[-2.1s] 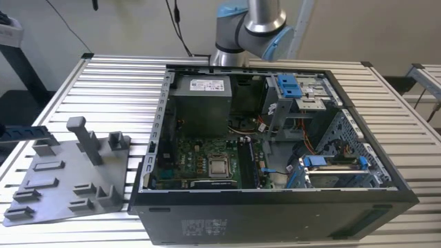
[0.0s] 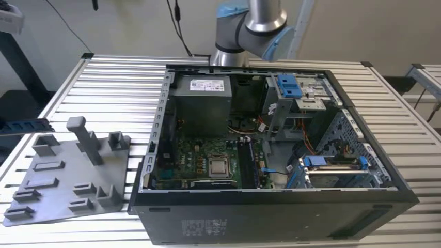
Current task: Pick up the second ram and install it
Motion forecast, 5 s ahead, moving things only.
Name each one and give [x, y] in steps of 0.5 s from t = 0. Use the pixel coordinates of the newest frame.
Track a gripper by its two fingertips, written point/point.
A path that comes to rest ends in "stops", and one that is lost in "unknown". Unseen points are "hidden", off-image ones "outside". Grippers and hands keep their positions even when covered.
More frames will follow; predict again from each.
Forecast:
RAM stick with white label: [3, 129] [10, 128] [18, 128] [25, 127] [33, 127] [43, 126] [52, 126] [61, 126] [70, 125] [81, 125] [91, 125]
gripper: outside [4, 125]/[3, 127] [13, 124]/[12, 127] [23, 124]/[21, 126] [31, 123]/[30, 125] [41, 123]/[40, 125] [51, 122]/[50, 124] [60, 122]/[59, 124] [70, 122]/[69, 124] [80, 122]/[79, 124] [90, 121]/[90, 123]

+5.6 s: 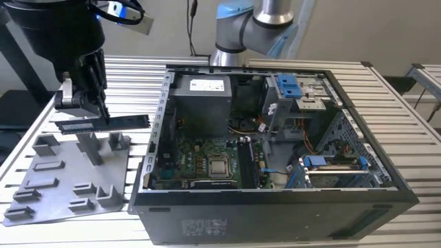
RAM stick with white label: [103, 125] [113, 124] [121, 124] [132, 124] [142, 124] [152, 124] [162, 124] [172, 123] [182, 123] [192, 122] [201, 122]
gripper: [103, 121]/[103, 123] [114, 121]/[113, 123] [123, 121]/[123, 123] [133, 121]/[133, 122] [143, 120]/[143, 122] [153, 120]/[153, 122] [163, 120]/[163, 122] [173, 120]/[173, 122] [183, 120]/[183, 121] [195, 119]/[195, 121] [202, 119]/[203, 121]

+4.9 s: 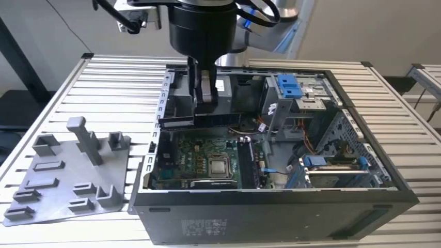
RAM stick with white label: [200, 122] [206, 121] [213, 121] [220, 120] [229, 120] [238, 119] [248, 119] [257, 119] [264, 118] [267, 118] [267, 117]
gripper: [201, 119]/[201, 121] [207, 118]/[208, 120] [214, 118]/[214, 119] [221, 117]/[221, 119] [230, 116]/[231, 118] [240, 116]/[240, 118] [249, 116]/[249, 117] [258, 115]/[259, 117] [266, 115]/[266, 117] stops

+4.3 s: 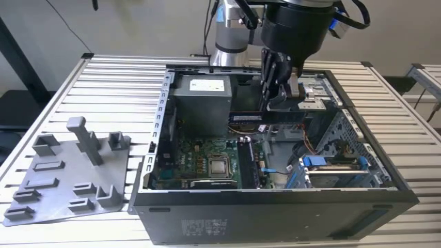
RAM stick with white label: [267, 118] [267, 117] [267, 116] [267, 114] [266, 110] [265, 107] [263, 103] [262, 99] [261, 94] [260, 91] [259, 89]
gripper: [267, 115]/[268, 116] [268, 114]/[268, 116] [268, 114]/[268, 116] [266, 111]/[267, 112] [265, 107]/[265, 108] [264, 103]/[264, 104] [262, 99]/[263, 100] [261, 94]/[261, 96] [259, 90]/[260, 92] [258, 87]/[259, 88] [258, 85]/[258, 86]

